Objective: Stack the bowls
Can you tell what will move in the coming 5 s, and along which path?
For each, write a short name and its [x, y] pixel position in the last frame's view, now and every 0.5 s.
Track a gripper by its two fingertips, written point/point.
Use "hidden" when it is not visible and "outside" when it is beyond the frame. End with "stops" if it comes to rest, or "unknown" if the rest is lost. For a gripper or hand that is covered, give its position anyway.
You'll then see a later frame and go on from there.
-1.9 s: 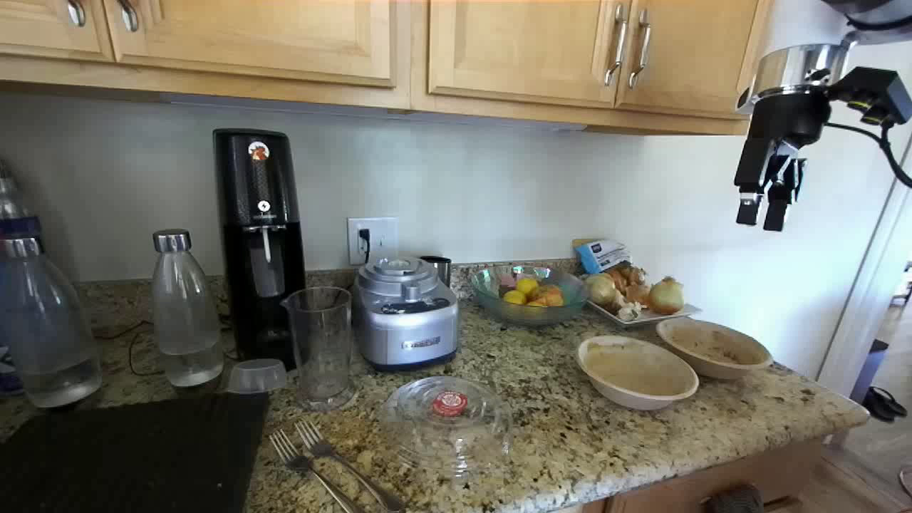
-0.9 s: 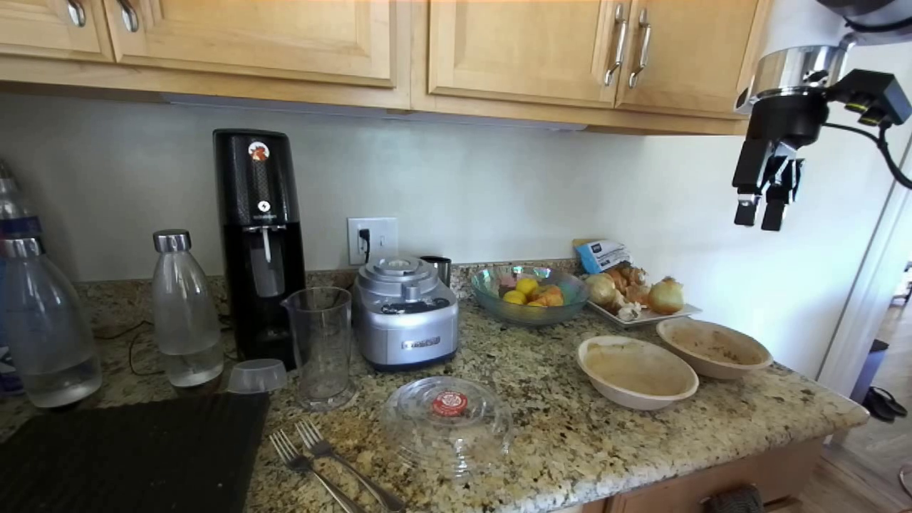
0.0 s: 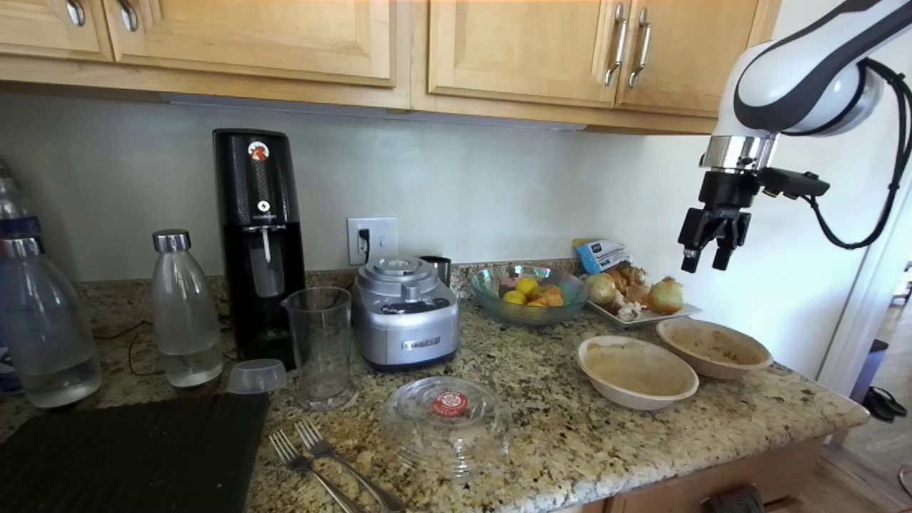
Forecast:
gripper: [716, 268]/[688, 271] [713, 269]/[685, 272] [733, 290]/[704, 292] [753, 297]/[726, 296] [756, 298]/[729, 297] [762, 306]/[733, 305] [769, 313]/[739, 309] [767, 316]/[738, 312] [767, 333]/[737, 329] [757, 340]/[741, 338] [752, 337]/[750, 336]

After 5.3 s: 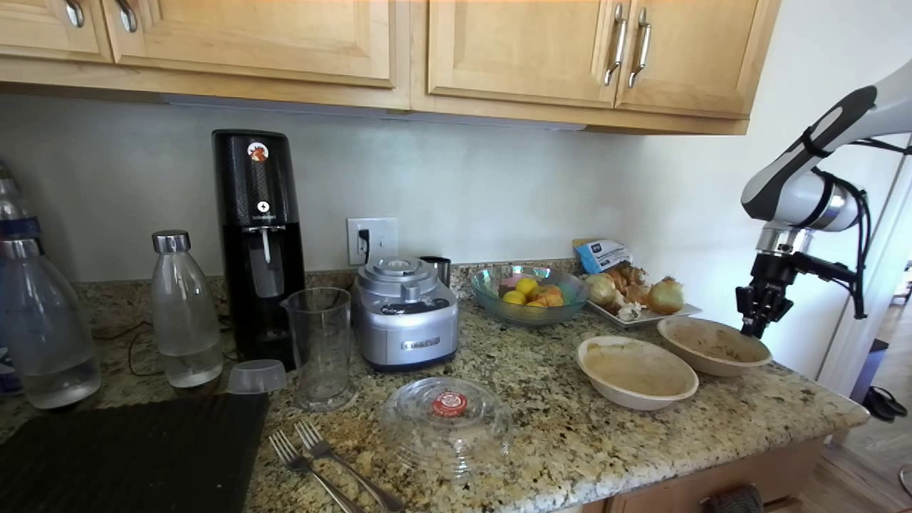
beige bowl with food residue: [714, 346] [714, 346] [714, 346] [714, 346] [714, 346] [715, 345] [717, 335] [719, 324] [725, 305] [715, 293] [691, 304]
gripper: [755, 337]/[747, 336] [762, 336]/[741, 332] [765, 337]/[737, 331] [758, 344]/[737, 339] [750, 343]/[742, 341] [745, 339]/[744, 339] [748, 335]/[747, 334] [746, 324]/[745, 324] [751, 296]/[750, 296] [742, 287]/[741, 286] [716, 305]/[715, 305]

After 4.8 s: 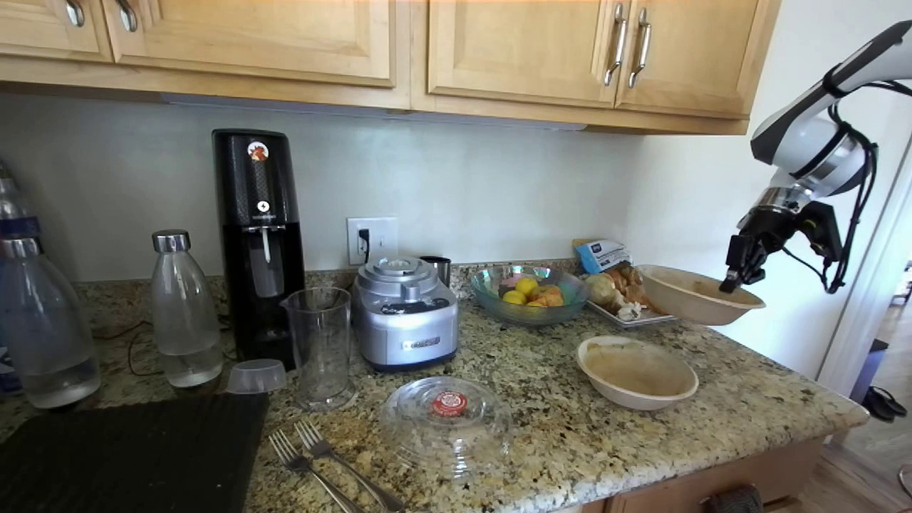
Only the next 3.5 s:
beige bowl with food residue: [698, 295] [680, 318] [661, 342] [644, 364] [644, 367] stops
gripper: [727, 295]/[726, 294] [702, 326]/[702, 325] [688, 349]/[688, 349] [681, 355]/[681, 355] [678, 352]/[674, 349] [679, 349]/[662, 339] [687, 332]/[663, 319] [717, 318]/[693, 316]

